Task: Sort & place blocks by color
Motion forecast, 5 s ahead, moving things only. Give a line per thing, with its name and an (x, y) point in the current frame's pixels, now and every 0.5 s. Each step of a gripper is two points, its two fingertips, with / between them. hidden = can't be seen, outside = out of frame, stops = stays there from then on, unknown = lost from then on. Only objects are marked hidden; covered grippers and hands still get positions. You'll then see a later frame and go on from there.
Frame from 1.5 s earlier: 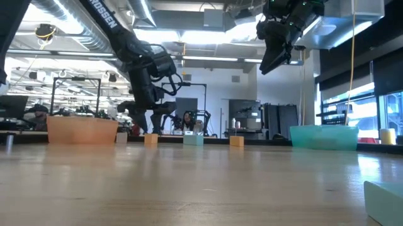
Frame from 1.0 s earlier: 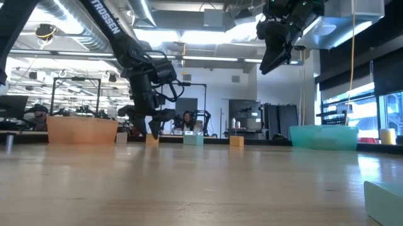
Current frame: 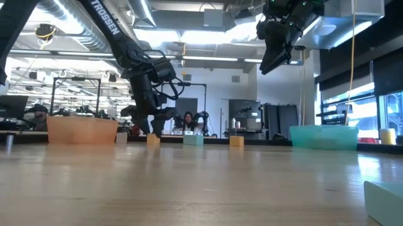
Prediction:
orange block: (153, 139) (150, 129) (146, 119) (113, 104) (79, 92) (77, 100) (74, 109) (72, 116) (73, 116) hidden hidden
robot's left gripper: (151, 136)/(160, 137) (152, 136)/(158, 136) (151, 119)/(157, 119) (112, 94)/(119, 95) (79, 89)/(86, 92) (66, 107)/(76, 111) (69, 109)/(77, 113) (72, 113)/(82, 116) (75, 113)/(83, 115) (68, 122)/(79, 125) (92, 103)/(102, 103)
robot's right gripper: (260, 71)/(262, 74) (260, 71)/(262, 74) (260, 71)/(262, 74) (260, 71)/(262, 74) (259, 57)/(257, 64) (259, 55)/(257, 62) (259, 55)/(257, 62) (259, 55)/(257, 62) (259, 55)/(257, 62) (258, 55)/(256, 62) (250, 70)/(256, 76)

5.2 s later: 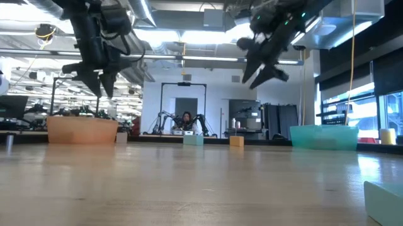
orange block: (237, 141) (237, 141) (237, 141) (236, 141) (226, 132) (201, 101) (180, 73) (172, 61) (170, 59) (169, 59) (167, 64)
robot's left gripper: (102, 97)/(111, 97) (110, 95)/(119, 94) (111, 94)/(119, 93) (111, 94)/(120, 93) (111, 94)/(119, 94) (136, 86)/(141, 83) (161, 59)/(163, 49) (161, 57)/(162, 46) (172, 60)/(172, 50) (172, 55)/(172, 52) (171, 58)/(171, 55)
robot's right gripper: (242, 85)/(249, 90) (235, 126)/(242, 128) (234, 132)/(242, 134) (238, 145)/(241, 146) (227, 138)/(230, 140) (202, 102)/(203, 105) (179, 69)/(180, 73) (175, 63)/(175, 67) (174, 62)/(175, 66) (175, 62)/(175, 65) (174, 59)/(175, 67)

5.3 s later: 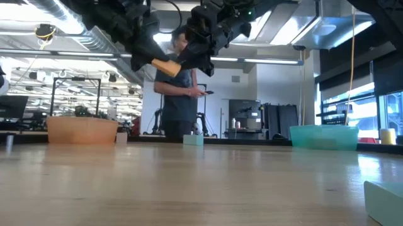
orange block: (166, 67) (122, 90) (80, 109) hidden hidden hidden hidden hidden hidden hidden hidden
robot's left gripper: (168, 64)/(168, 62) (120, 86)/(122, 86) (81, 107)/(83, 108) (76, 120)/(81, 121) (82, 117)/(88, 119) (120, 85)/(123, 79) (109, 65)/(107, 56) (99, 72)/(98, 67) (97, 62)/(97, 58) (93, 80)/(94, 76) (82, 85)/(84, 81)
robot's right gripper: (179, 59)/(180, 67) (193, 53)/(195, 60) (197, 56)/(199, 62) (197, 56)/(199, 62) (197, 56)/(199, 62) (204, 60)/(206, 67) (226, 50)/(223, 58) (227, 46)/(223, 55) (220, 45)/(216, 54) (216, 44)/(212, 52) (215, 44)/(211, 52)

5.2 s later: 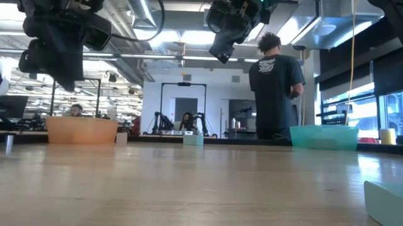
robot's left gripper: (73, 89)/(78, 80) (74, 80)/(76, 63) (79, 25)/outside (28, 12)/outside outside outside outside outside (3, 197)/outside (11, 202)/outside (25, 198)/outside
robot's right gripper: (215, 44)/(211, 52) (215, 44)/(211, 52) (214, 44)/(211, 52) (214, 44)/(210, 52) (216, 29)/(210, 38) (218, 24)/(212, 33) (219, 23)/(213, 32) (219, 23)/(213, 32) (219, 23)/(213, 32) (219, 23)/(213, 32) (228, 15)/(219, 24)

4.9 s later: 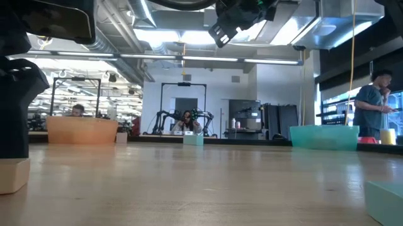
orange block: (11, 175) (11, 175) (25, 173) (66, 151) (101, 128) (127, 102) (143, 84) (115, 94) (96, 106) (92, 114) hidden
robot's left gripper: (24, 198)/outside (19, 195)/outside (26, 194)/(8, 209) (86, 151)/(86, 159) (122, 141)/(126, 148) (150, 121)/(155, 126) (153, 81)/(159, 83) (125, 82)/(131, 85) (102, 113)/(108, 116) (95, 117)/(102, 119) (94, 115)/(103, 118)
robot's right gripper: (228, 15)/(219, 24) (227, 15)/(219, 24) (227, 15)/(219, 24) (230, 11)/(221, 20) outside/(235, 5) (252, 8)/(247, 14) (260, 18)/(255, 25) (254, 15)/(249, 22) stops

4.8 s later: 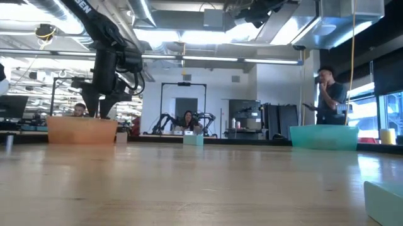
robot's left gripper: (94, 117)/(103, 120) (103, 100)/(111, 102) (113, 82)/(120, 81) (116, 81)/(122, 80) (120, 81)/(125, 78) (120, 81)/(126, 78) (120, 81)/(126, 78) (123, 80)/(128, 77) stops
robot's right gripper: (251, 14)/(246, 21) (249, 11)/(244, 17) (222, 20)/(223, 27) (211, 56)/(214, 60) (212, 60)/(213, 62) (206, 72)/(210, 75) (198, 101)/(205, 105) (191, 120)/(200, 123) (191, 123)/(199, 125) stops

